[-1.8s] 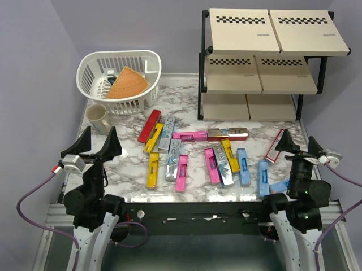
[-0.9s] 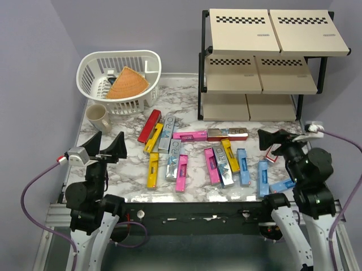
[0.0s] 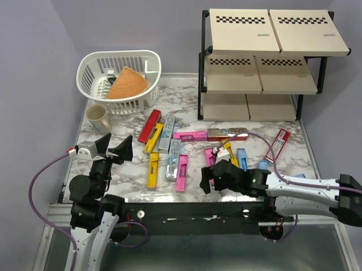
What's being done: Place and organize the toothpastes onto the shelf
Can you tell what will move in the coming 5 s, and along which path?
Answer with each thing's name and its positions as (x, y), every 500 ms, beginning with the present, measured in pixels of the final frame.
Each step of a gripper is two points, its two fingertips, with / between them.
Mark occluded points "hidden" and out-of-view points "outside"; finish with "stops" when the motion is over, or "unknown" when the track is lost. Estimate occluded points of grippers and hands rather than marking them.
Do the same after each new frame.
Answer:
pink toothpaste box: (212, 166) (211, 167) (209, 169) (208, 170) (206, 169) (204, 171) (221, 128) (259, 74) (275, 46) (291, 19) (295, 15)
robot's right gripper: (201, 183)/(217, 177) (203, 182)/(221, 180) (209, 183)/(224, 179) (207, 183)/(222, 178) (206, 186)/(216, 182) (207, 186)/(214, 182) (208, 162)/(215, 158) (254, 99)/(265, 97) (301, 38)/(316, 36) (287, 28)/(299, 25) (289, 39)/(300, 37)

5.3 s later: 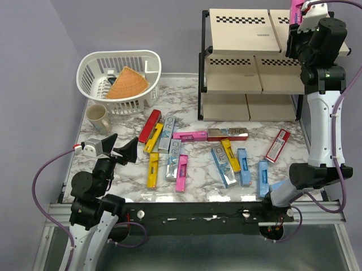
pink toothpaste box: (296, 15) (287, 32) (298, 32) (307, 31) (316, 30) (320, 29) stops
robot's right gripper: (289, 41)/(299, 39) (285, 45)/(300, 43) (296, 42)/(307, 41) (311, 42)/(322, 41) (317, 41)/(329, 39) (316, 40)/(337, 37) (313, 35)/(341, 33) (257, 101)/(274, 102) (208, 164)/(222, 162) (169, 188)/(186, 181) (174, 188)/(190, 183)

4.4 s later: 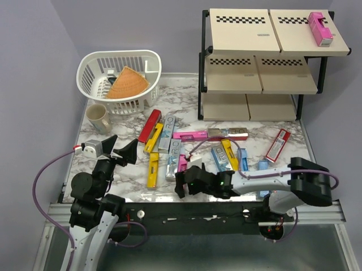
pink toothpaste box: (182, 173) (184, 173) (186, 172) (187, 172) (200, 154) (238, 97) (292, 28) (292, 18) (293, 29) (299, 33) (304, 33)
robot's left gripper: (117, 135)/(136, 138) (118, 135)/(137, 139) (118, 135)/(138, 139) (119, 135)/(138, 139) (119, 135)/(139, 139) (120, 135)/(139, 139) (122, 135)/(141, 139) (125, 135)/(143, 139) stops
robot's right gripper: (175, 189)/(192, 182) (171, 188)/(188, 182) (186, 188)/(200, 184) (189, 184)/(196, 181) (201, 178)/(208, 175) (237, 116)/(247, 113) (287, 48)/(301, 45) (286, 39)/(297, 36) (288, 38)/(304, 35) (292, 41)/(305, 38) (301, 37)/(316, 35)

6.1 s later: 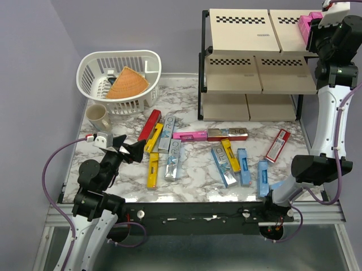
robot's right gripper: (311, 33)/(321, 31) (309, 31)/(320, 29) (321, 27)/(336, 26) (306, 43)/(318, 45) (308, 38)/(319, 40) (306, 40)/(317, 41) (303, 40)/(315, 41) (257, 69)/(274, 64) (203, 143)/(211, 132) (191, 132)/(197, 119) (196, 149)/(201, 139)

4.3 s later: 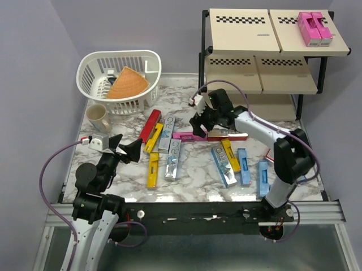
pink toothpaste box: (190, 136) (189, 139) (188, 142) (188, 143) (188, 142) (186, 137) (180, 135) (174, 133) (172, 135) (171, 132) (169, 125)
robot's left gripper: (123, 134)/(141, 138) (123, 133)/(141, 137) (123, 134)/(142, 138) (124, 134)/(142, 138) (124, 134)/(143, 138) (130, 133)/(147, 138) (151, 127)/(160, 131) (167, 125)/(172, 133) (172, 126)/(174, 129) (170, 124)/(171, 124) (165, 118)/(165, 116)
robot's right gripper: (193, 134)/(201, 122) (194, 142)/(199, 131) (197, 160)/(202, 151) (197, 162)/(203, 153) (195, 157)/(200, 153) (194, 152)/(198, 147) (186, 154)/(188, 150) (182, 154)/(183, 150) (181, 155)/(182, 152) (186, 157)/(189, 142) (182, 150)/(193, 131)

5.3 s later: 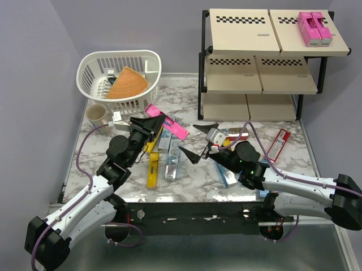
pink toothpaste box: (167, 121) (166, 122) (170, 116) (189, 88) (249, 37) (283, 33) (292, 34) (294, 31) (295, 30) stops
robot's left gripper: (164, 117)/(164, 114) (164, 119)/(165, 115) (159, 120)/(162, 112) (129, 118)/(142, 114) (114, 129)/(134, 130) (113, 132)/(133, 133) (117, 131)/(137, 132) stops
robot's right gripper: (180, 145)/(192, 125) (178, 139)/(188, 125) (178, 135)/(184, 128) (193, 108)/(201, 101) (248, 56)/(260, 53) (277, 46)/(288, 44) (287, 42)/(298, 40) (291, 38)/(301, 37) (291, 38)/(303, 37) (291, 40)/(305, 38) (298, 37)/(312, 36)

